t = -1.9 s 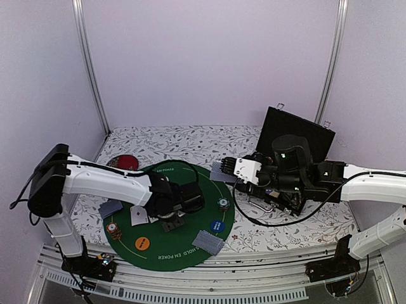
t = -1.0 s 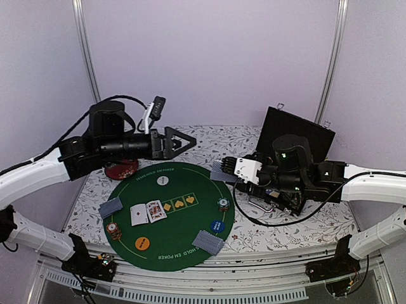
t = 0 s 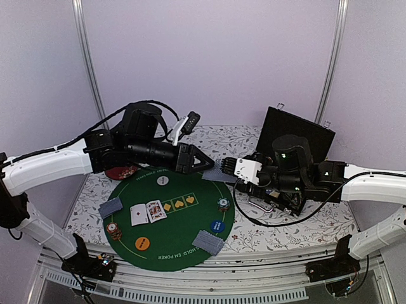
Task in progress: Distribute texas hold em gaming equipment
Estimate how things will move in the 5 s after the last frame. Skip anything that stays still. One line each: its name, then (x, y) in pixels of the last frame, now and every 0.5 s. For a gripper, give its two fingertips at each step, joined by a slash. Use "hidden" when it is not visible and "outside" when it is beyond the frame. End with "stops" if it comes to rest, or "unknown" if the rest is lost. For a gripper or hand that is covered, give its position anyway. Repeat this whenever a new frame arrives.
diamond number card: (218, 172) (221, 172) (220, 174) (219, 173) (191, 140) hidden hidden hidden (171, 207) (171, 207) hidden
robot's left gripper: (207, 164)/(213, 164) (206, 165)/(210, 165) (212, 174)/(220, 175) (211, 168)/(211, 168) (193, 148)/(193, 148) (156, 148)/(156, 148) (169, 187)/(169, 187) (174, 204)/(174, 204) (180, 210)/(180, 210) (180, 211)/(185, 217) (200, 233)/(204, 246)

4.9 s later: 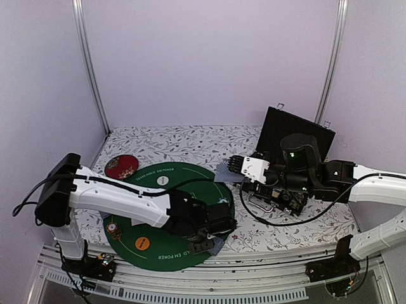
blue-backed face card: hidden hidden (211, 198) (211, 198) (211, 198) (213, 198) (205, 188) (190, 172) (173, 161) (159, 156) (152, 155)
blue-backed card deck: (230, 172) (228, 173) (228, 174) (239, 159) (247, 152) (249, 152) (249, 154) (247, 157) (230, 178) (193, 221) (172, 243)
blue-backed playing card: (229, 171) (228, 173) (227, 173) (238, 158) (247, 152) (249, 151) (248, 153) (247, 156) (229, 178) (192, 220) (171, 243)
robot's left gripper: (200, 231)/(204, 243) (193, 232)/(197, 246) (195, 228)/(200, 242) (186, 191)/(198, 208) (188, 195)/(203, 210) (197, 196)/(210, 209) (202, 198)/(206, 203) (185, 185)/(189, 187) (165, 165)/(171, 167) (150, 165)/(157, 167) (142, 165)/(149, 166)
robot's right gripper: (234, 180)/(238, 163) (233, 180)/(237, 164) (227, 184)/(232, 169) (242, 166)/(250, 153) (248, 160)/(257, 148) (250, 161)/(258, 149) (249, 162)/(258, 150) (248, 165)/(256, 152) (234, 185)/(240, 171) (198, 232)/(201, 217) (167, 257)/(167, 242)

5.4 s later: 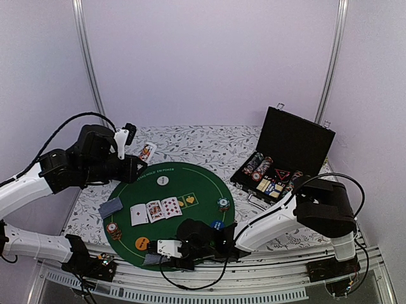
blue-backed face card: (147, 153) (147, 154) (145, 154) (146, 156) (162, 166) (171, 169) (175, 169) (185, 165) (191, 175) (188, 199) (186, 201)
robot's left gripper: (139, 164)/(146, 166) (138, 165)/(145, 167) (136, 166)/(144, 168) (136, 166)/(144, 168) (150, 172)/(156, 177) (163, 173)/(169, 181) (165, 172)/(170, 180) (154, 164)/(175, 190) (119, 166)/(143, 171) stops
robot's right gripper: (162, 264)/(162, 251) (159, 265)/(159, 248) (158, 269)/(159, 241) (161, 271)/(157, 240) (186, 172)/(190, 145) (177, 161)/(187, 156) (179, 163)/(180, 162) (188, 160)/(189, 159) (196, 192)/(196, 191) (193, 202)/(192, 201) (189, 203)/(189, 203)

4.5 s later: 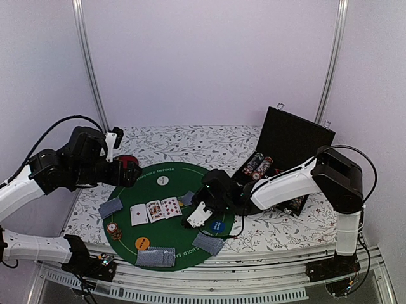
blue-backed playing card: (152, 257) (152, 257) (152, 257) (152, 257) (152, 257) (152, 257) (152, 257) (154, 256) (157, 253) (161, 252) (164, 253)
robot's left gripper: (117, 167)/(141, 171) (116, 167)/(140, 171) (115, 168)/(140, 173) (115, 168)/(139, 173) (131, 218)/(147, 216) (133, 252)/(151, 248) (136, 259)/(151, 254) (144, 259)/(145, 258) (144, 253)/(144, 253) (147, 247)/(147, 247) (150, 245)/(150, 245)
robot's right gripper: (193, 202)/(192, 201) (189, 203)/(189, 203) (194, 207)/(193, 206) (191, 216)/(184, 200) (175, 183)/(185, 160) (183, 224)/(193, 209) (183, 229)/(191, 214) (183, 229)/(191, 214) (184, 230)/(192, 215) (171, 241)/(171, 228) (163, 241)/(163, 231)

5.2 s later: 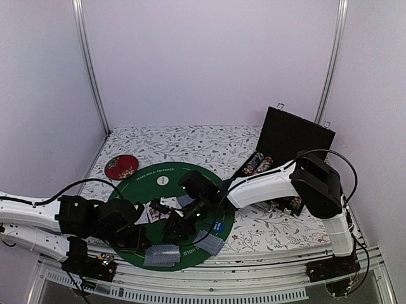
blue-backed playing card: (166, 254) (166, 254) (166, 255) (167, 256) (171, 256) (172, 256) (172, 256) (172, 255) (172, 237) (200, 168) (203, 185)
robot's left gripper: (150, 245)/(150, 245) (146, 251)/(146, 251) (146, 251)/(146, 251) (144, 251)/(144, 251) (143, 249)/(143, 249) (142, 249)/(142, 249) (143, 249)/(143, 249) (143, 249)/(143, 249) (143, 245)/(143, 245) (144, 223)/(144, 223) (140, 215)/(140, 215)
robot's right gripper: (164, 241)/(165, 233) (174, 248)/(176, 240) (176, 248)/(178, 245) (179, 247)/(180, 247) (180, 234)/(180, 234) (179, 238)/(183, 230) (180, 251)/(182, 245) (184, 252)/(184, 252) (185, 224)/(185, 224) (209, 176)/(210, 176) (209, 191)/(210, 191)

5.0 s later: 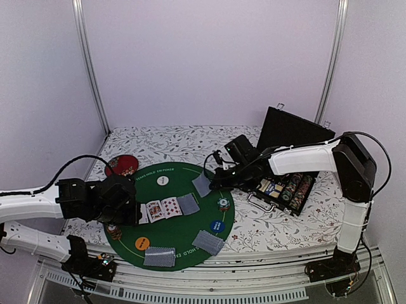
blue-backed playing card: (203, 185) (203, 192) (204, 197) stops
robot's left gripper: (140, 216)/(140, 216) (138, 212)/(138, 212) (138, 212)/(138, 212) (138, 211)/(138, 211) (135, 207)/(135, 207) (134, 207)/(134, 207) (131, 206)/(131, 206) (130, 206)/(130, 206) (115, 178)/(125, 177) (69, 167)/(90, 157) (75, 173)/(96, 166)
robot's right gripper: (210, 188)/(210, 188) (210, 195)/(211, 195) (209, 199)/(212, 199) (200, 184)/(210, 184) (220, 172)/(230, 170) (242, 211)/(247, 209) (233, 207)/(238, 206) (229, 205)/(234, 204) (236, 162)/(258, 157) (302, 139)/(324, 136) (300, 164)/(322, 159)

